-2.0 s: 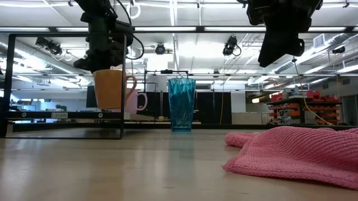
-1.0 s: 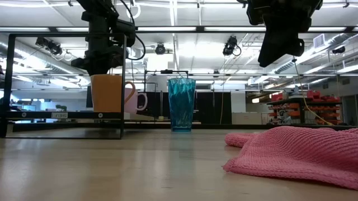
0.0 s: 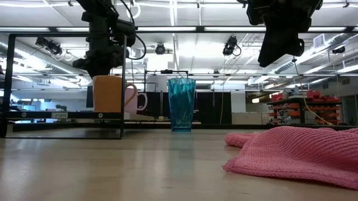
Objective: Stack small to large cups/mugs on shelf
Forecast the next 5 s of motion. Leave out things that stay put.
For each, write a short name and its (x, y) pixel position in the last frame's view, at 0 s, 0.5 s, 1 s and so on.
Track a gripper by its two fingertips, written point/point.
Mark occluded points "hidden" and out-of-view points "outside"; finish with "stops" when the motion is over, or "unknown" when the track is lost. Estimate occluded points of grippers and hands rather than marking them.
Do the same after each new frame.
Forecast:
robot's left gripper: (100, 89)/(103, 88) (100, 88)/(104, 87) (105, 77)/(109, 75) (117, 42)/(121, 40) (118, 12)/(121, 10) (116, 10)/(118, 10) (113, 19)/(115, 19) (112, 33)/(113, 33) (101, 54)/(102, 54) (95, 51)/(95, 51) (96, 50)/(96, 50)
robot's right gripper: (261, 64)/(263, 67) (261, 64)/(263, 67) (260, 63)/(262, 67) (259, 65)/(260, 68) (227, 52)/(229, 54) (214, 36)/(216, 38) (217, 36)/(220, 38) (201, 52)/(204, 54) (191, 53)/(194, 55) (185, 67)/(187, 69) (187, 74)/(189, 75)

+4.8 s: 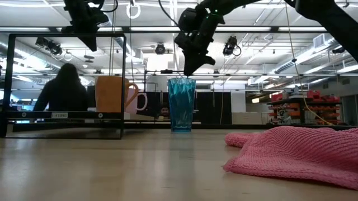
tall translucent blue tumbler: (181, 104) (181, 104) (181, 104) (183, 104) (184, 104) (183, 102) (176, 92) (160, 77) (165, 86) (162, 90) (160, 93)
robot's left gripper: (95, 50)/(96, 50) (96, 50)/(96, 50) (96, 50)/(97, 50) (96, 50)/(97, 50) (96, 50)/(97, 50) (96, 50)/(97, 50) (96, 50)/(98, 50) (102, 48)/(103, 48) (108, 44)/(109, 44) (111, 42)/(112, 41) (111, 42)/(113, 41)
robot's right gripper: (185, 74)/(187, 76) (191, 80)/(193, 81) (190, 80)/(192, 81) (192, 86)/(194, 87) (190, 88)/(192, 88) (190, 88)/(191, 88) (186, 69)/(186, 69) (168, 60)/(168, 60) (171, 67)/(171, 67) (170, 72)/(170, 72) (165, 72)/(166, 73)

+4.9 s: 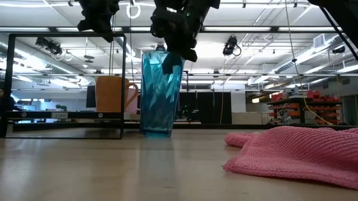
tall translucent blue tumbler: (161, 93) (159, 94) (159, 95) (159, 95) (159, 95) (159, 95) (164, 78) (173, 28) (141, 19) (100, 50) (86, 61)
robot's left gripper: (111, 42)/(113, 41) (113, 39)/(114, 38) (117, 29)/(118, 25) (145, 25)/(148, 19) (148, 65)/(153, 62) (148, 80)/(153, 77) (154, 72)/(154, 72) (158, 21)/(159, 21) (131, 14)/(131, 14) (88, 38)/(88, 38) (81, 51)/(81, 51)
robot's right gripper: (167, 73)/(167, 73) (163, 71)/(165, 73) (177, 50)/(179, 53) (221, 28)/(222, 31) (276, 35)/(276, 39) (278, 43)/(278, 47) (275, 45)/(276, 48) (273, 43)/(274, 47) (273, 43)/(274, 47) (273, 43)/(273, 47) (268, 41)/(268, 45)

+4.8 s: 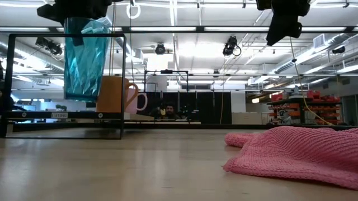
tall translucent blue tumbler: (85, 59) (88, 64) (91, 69) stops
robot's left gripper: (78, 47)/(79, 46) (81, 57)/(81, 57) (81, 57)/(83, 57) (80, 53)/(85, 52) (83, 41)/(88, 38) outside outside outside outside outside (75, 2)/(79, 1)
robot's right gripper: (269, 42)/(270, 46) (268, 41)/(268, 45) (268, 41)/(268, 45) (268, 41)/(268, 45) (267, 41)/(267, 45) (259, 8)/(259, 15) outside outside outside outside outside

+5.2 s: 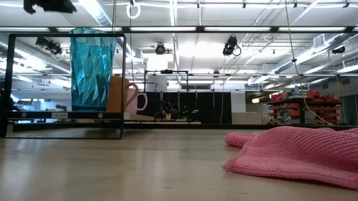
robot's left gripper: (74, 10)/(77, 9) (71, 16)/(74, 14) (52, 7)/(55, 5) (64, 29)/(67, 27) (70, 49)/(74, 47) (74, 54)/(78, 52) (76, 59)/(79, 57) (77, 65)/(80, 63) (76, 73)/(79, 71) stops
robot's right gripper: outside outside outside outside outside outside/(285, 1) outside/(284, 4) (283, 6)/(281, 12) (279, 26)/(278, 31) (278, 36)/(278, 39) (277, 19)/(276, 23)

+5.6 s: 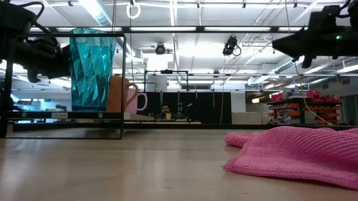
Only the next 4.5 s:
robot's right gripper: (271, 43)/(272, 47) (276, 65)/(279, 66) (276, 70)/(279, 71) stops

